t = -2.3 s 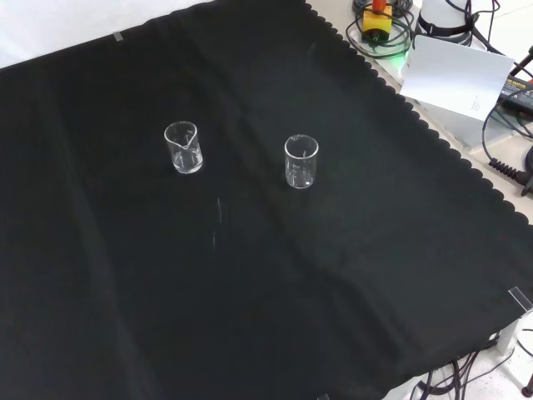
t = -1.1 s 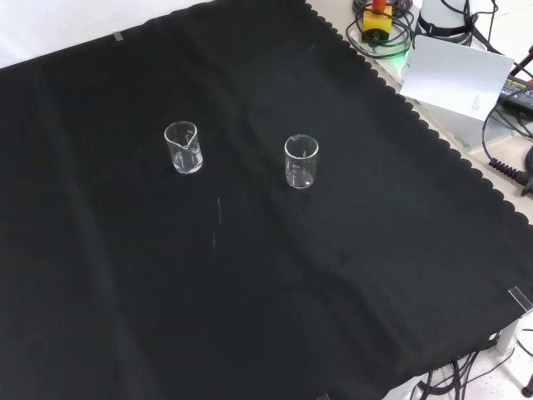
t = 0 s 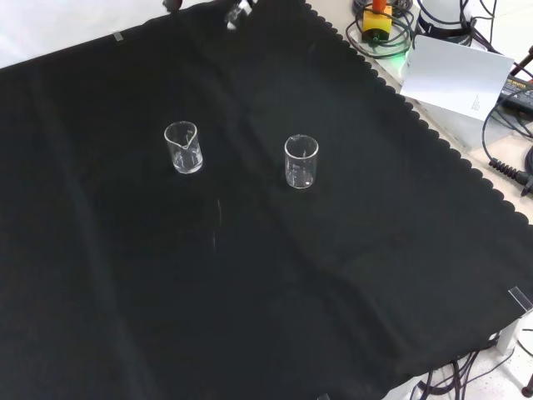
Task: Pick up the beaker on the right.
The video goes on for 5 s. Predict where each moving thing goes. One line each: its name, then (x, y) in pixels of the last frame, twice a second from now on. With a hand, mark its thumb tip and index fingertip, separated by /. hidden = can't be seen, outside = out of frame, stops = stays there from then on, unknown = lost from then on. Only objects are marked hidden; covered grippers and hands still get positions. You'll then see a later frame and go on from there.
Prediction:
white robot hand: (172, 9)/(231, 26) (156, 21)/(219, 38) (149, 47)/(212, 62) (148, 78)/(208, 88) (149, 93)/(209, 101) (150, 109)/(211, 114) (146, 120)/(207, 124) (145, 127)/(205, 130) (145, 133)/(204, 135) (147, 138)/(205, 139) (152, 144)/(208, 143)

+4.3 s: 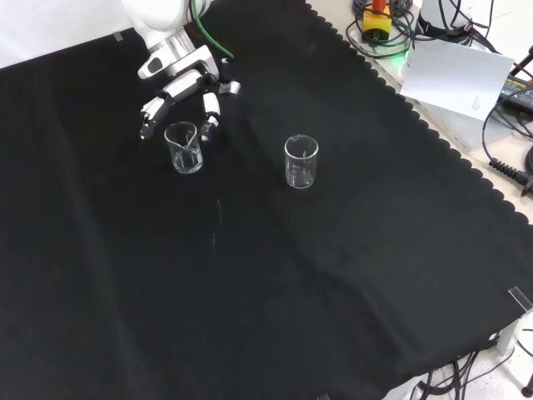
clear glass beaker: (184, 148) (186, 149) (188, 150) (190, 151) (192, 150) (191, 150) (189, 149) (182, 147) (177, 144) (184, 149) (190, 157)
white robot hand: (145, 136)/(204, 138) (150, 141)/(207, 141) (154, 147)/(209, 145) (159, 152)/(212, 149) (162, 152)/(210, 148) (162, 154)/(211, 150) (160, 153)/(209, 148) (158, 153)/(202, 146) (153, 152)/(197, 143) (158, 156)/(205, 147) (162, 164)/(213, 155)

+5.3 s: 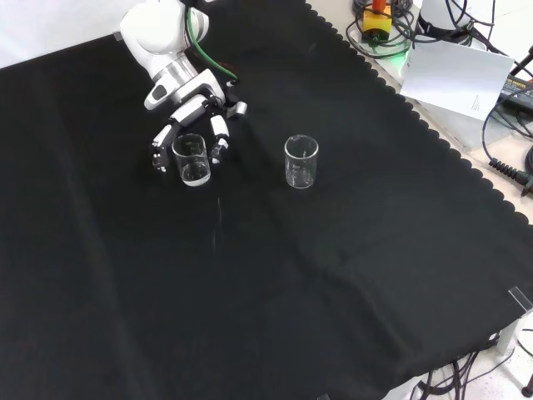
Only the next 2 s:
clear glass beaker: (192, 160) (201, 161) (204, 145) (203, 118) (202, 97)
white robot hand: (162, 168)/(215, 160) (178, 168)/(223, 162) (183, 151)/(225, 149) (180, 123)/(224, 126) (178, 101)/(223, 107)

